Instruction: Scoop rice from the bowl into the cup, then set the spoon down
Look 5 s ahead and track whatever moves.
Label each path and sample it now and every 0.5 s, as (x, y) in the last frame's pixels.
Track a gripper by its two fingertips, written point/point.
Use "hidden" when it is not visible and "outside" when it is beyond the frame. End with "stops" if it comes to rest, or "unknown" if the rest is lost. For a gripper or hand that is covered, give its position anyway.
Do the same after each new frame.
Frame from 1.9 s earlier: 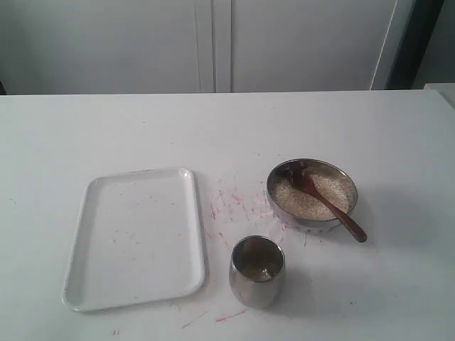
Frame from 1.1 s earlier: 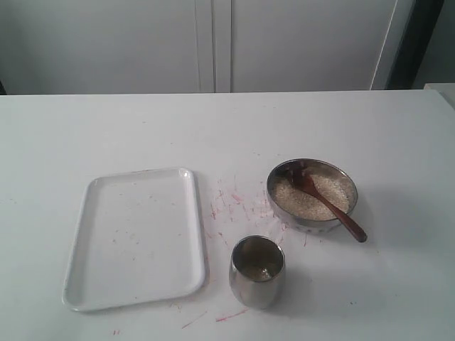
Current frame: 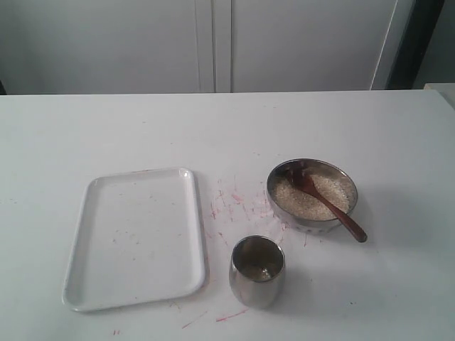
robot's right gripper: outside outside outside outside outside outside outside outside outside (363, 100)/(363, 100) (358, 172)/(358, 172)

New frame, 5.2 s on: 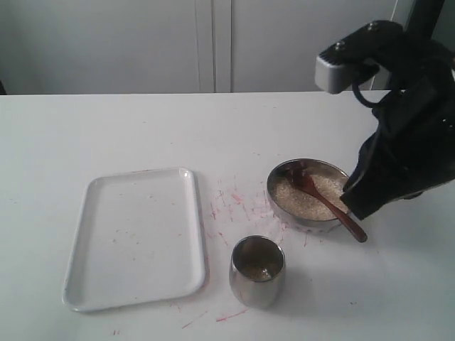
brown wooden spoon: (325, 202) (325, 202) (325, 202) (325, 202) (325, 202) (325, 202) (325, 202) (321, 205) (323, 204) (347, 180) (348, 170)
robot's right gripper: (352, 197)/(352, 197) (343, 227)/(368, 208) (339, 241)/(364, 222) (350, 238)/(376, 220) (342, 242)/(367, 225) (342, 242)/(365, 226) (343, 250)/(366, 234) (350, 246)/(361, 238) (358, 246)/(369, 238) (398, 224)/(408, 214) (422, 203)/(430, 189)

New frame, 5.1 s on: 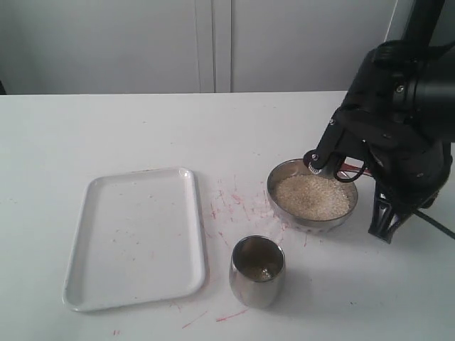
brown wooden spoon: (348, 168) (347, 177) (345, 185) (344, 193) (340, 199) (333, 203) (328, 202) (325, 206) (321, 200) stops
robot's right gripper: (419, 200)/(426, 187) (425, 185)/(429, 171) (420, 196)/(422, 181) (416, 208)/(418, 193) (413, 216)/(415, 202) (402, 223)/(405, 209) (395, 232)/(401, 218) (392, 239)/(398, 226) (384, 238)/(391, 226) (383, 251)/(392, 240) (390, 248)/(401, 238)

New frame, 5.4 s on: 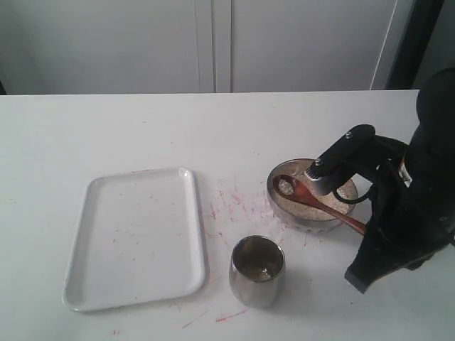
brown wooden spoon: (320, 205) (302, 229) (301, 239) (320, 248) (335, 241) (336, 230) (331, 216) (326, 204) (323, 205) (321, 216) (318, 227)
robot's right gripper: (382, 263)/(393, 251) (375, 289)/(383, 273) (372, 279)/(379, 262) (401, 291)/(406, 273) (422, 279)/(429, 261) (420, 283)/(426, 265) (409, 254)/(415, 236) (407, 239)/(412, 221) (407, 229)/(410, 211) (422, 262)/(423, 243) (406, 254)/(409, 235)

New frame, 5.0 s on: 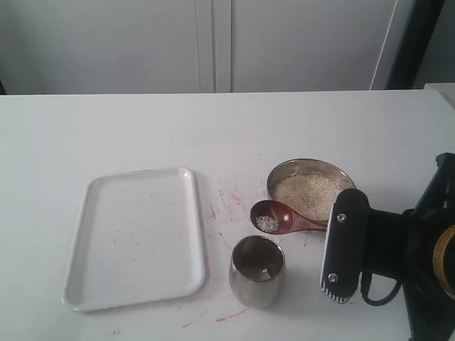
brown wooden spoon: (318, 227) (316, 224) (319, 232) (317, 229) (316, 226) (316, 223) (320, 225) (320, 231) (320, 237) (325, 222) (320, 224)
robot's right gripper: (406, 254)/(409, 235) (402, 244)/(405, 226) (404, 255)/(405, 236) (401, 245)/(403, 227) (409, 238)/(411, 220) (400, 243)/(402, 225) (411, 246)/(415, 228) (407, 239)/(410, 221) (403, 242)/(403, 224) (409, 221)/(409, 203) (402, 229)/(402, 212)

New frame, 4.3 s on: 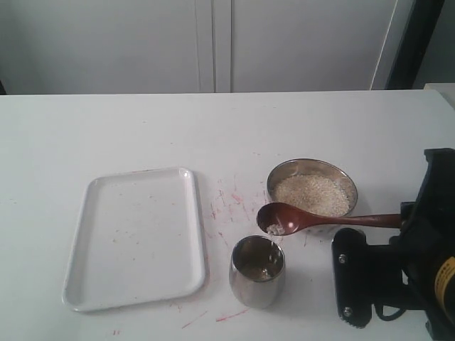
brown wooden spoon: (328, 221) (320, 223) (320, 226) (319, 232) (318, 228) (315, 219) (312, 209) (279, 175) (267, 118) (226, 105) (148, 124)
robot's right gripper: (412, 223)/(412, 206) (403, 225)/(403, 207) (402, 227)/(401, 210) (402, 231)/(401, 214) (401, 238)/(400, 220) (402, 239)/(401, 222) (397, 239)/(399, 222) (355, 236)/(366, 220) (297, 190)/(313, 178) (269, 160)/(287, 155) (161, 187)/(178, 183)

